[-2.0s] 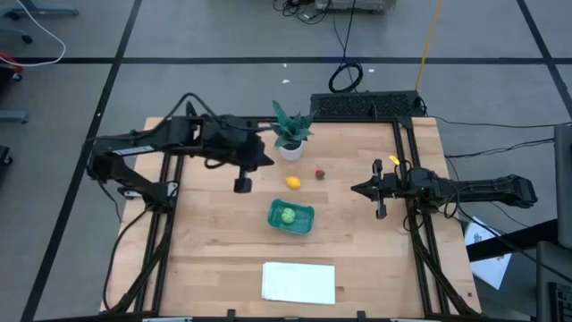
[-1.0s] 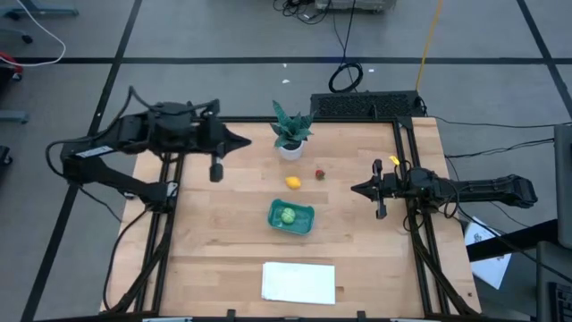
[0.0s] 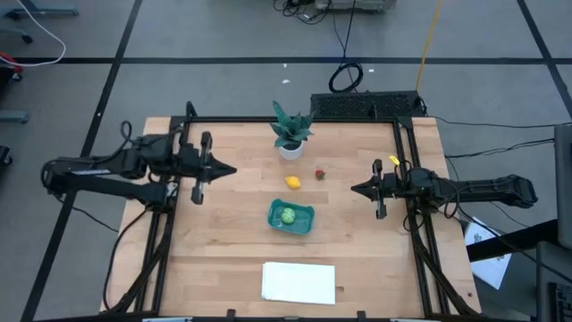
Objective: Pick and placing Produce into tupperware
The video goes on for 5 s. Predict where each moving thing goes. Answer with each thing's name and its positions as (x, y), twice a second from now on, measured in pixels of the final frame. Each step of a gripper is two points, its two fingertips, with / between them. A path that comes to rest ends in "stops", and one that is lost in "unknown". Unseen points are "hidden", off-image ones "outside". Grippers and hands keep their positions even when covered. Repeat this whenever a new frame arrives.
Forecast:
robot's right gripper: (351, 189)/(351, 189) (351, 189)/(351, 189) (351, 188)/(351, 188) (351, 188)/(351, 188) (351, 188)/(351, 188) (351, 188)/(351, 188) (351, 177)/(351, 177) (347, 159)/(347, 159) (333, 142)/(333, 142) (324, 125)/(324, 125) (320, 126)/(320, 126)

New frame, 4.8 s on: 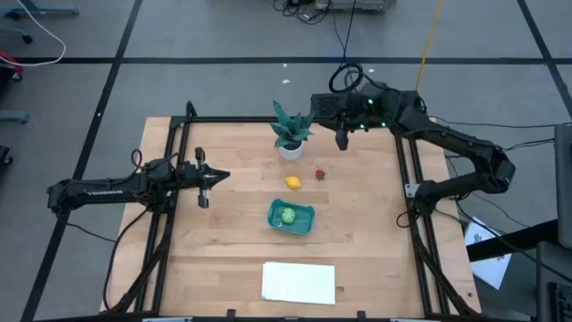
robot's right gripper: (320, 122)/(320, 122) (322, 129)/(322, 129) (326, 141)/(326, 141) (323, 152)/(323, 152) (323, 151)/(323, 151) (323, 155)/(326, 148) (323, 160)/(326, 149) (322, 168)/(325, 157) (319, 167)/(323, 157) stops

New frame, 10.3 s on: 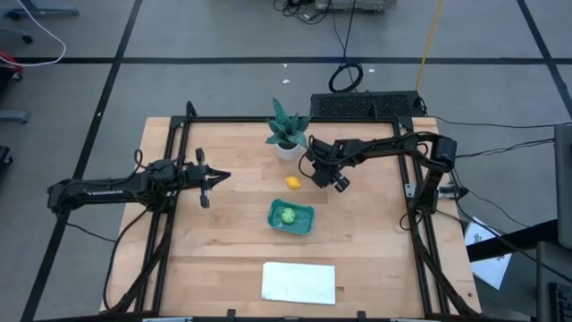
robot's right gripper: (321, 179)/(316, 174) (321, 176)/(317, 171) (319, 176)/(314, 170) (320, 178)/(315, 173) (321, 181)/(315, 176) (319, 181)/(314, 175) (315, 199)/(311, 192) (302, 206)/(300, 199) (299, 206)/(298, 199) stops

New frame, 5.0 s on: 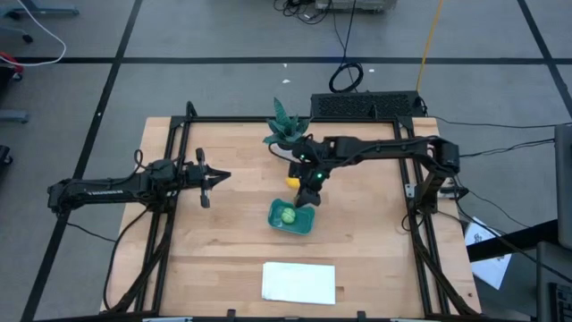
robot's right gripper: (296, 206)/(296, 201) (299, 209)/(299, 204) (304, 208)/(303, 201) (296, 208)/(295, 202) (293, 209)/(291, 203) (299, 221)/(296, 216) (300, 221)/(297, 215) (299, 219)/(296, 213) (295, 218)/(292, 212) (298, 222)/(295, 216) (299, 222)/(296, 215)

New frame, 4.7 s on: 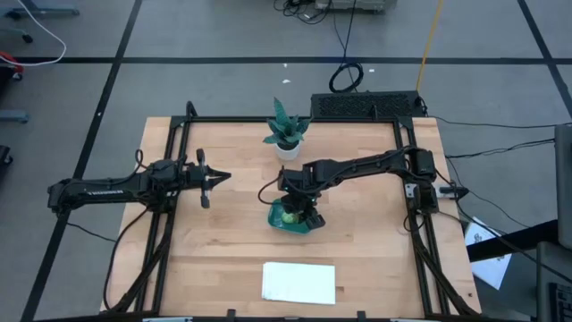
green toy cabbage: (288, 216) (288, 216) (288, 216) (290, 215) hidden hidden hidden (294, 206) stops
robot's right gripper: (299, 222)/(296, 216) (301, 223)/(298, 217) (305, 224)/(302, 218) (307, 222)/(304, 216) (307, 221)/(305, 215) (308, 222)/(306, 216) (308, 223)/(305, 213) (307, 218)/(304, 208) (301, 208)/(299, 200) (290, 206)/(290, 205) (290, 205)/(290, 205)

